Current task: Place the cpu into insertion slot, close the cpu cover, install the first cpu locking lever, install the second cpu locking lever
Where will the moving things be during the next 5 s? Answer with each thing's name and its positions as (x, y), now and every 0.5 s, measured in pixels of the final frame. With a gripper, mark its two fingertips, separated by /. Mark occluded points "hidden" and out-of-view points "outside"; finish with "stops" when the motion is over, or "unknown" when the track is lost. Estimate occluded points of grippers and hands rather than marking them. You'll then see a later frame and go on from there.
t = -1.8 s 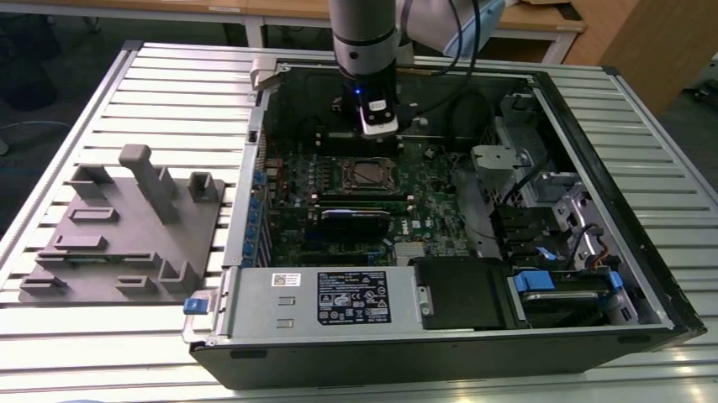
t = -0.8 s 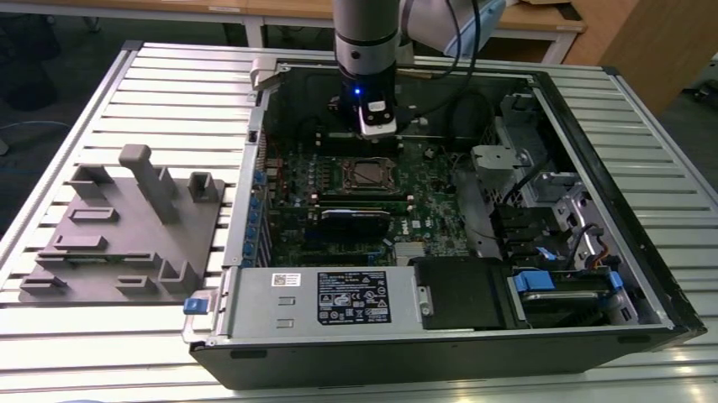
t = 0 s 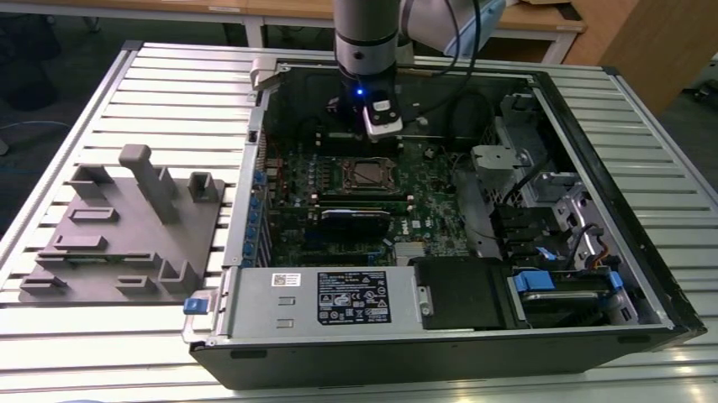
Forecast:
gripper: (368, 151)/(368, 150) (367, 154)/(366, 154) (365, 157)/(365, 157) (365, 160)/(365, 160) (365, 164)/(365, 164) stops

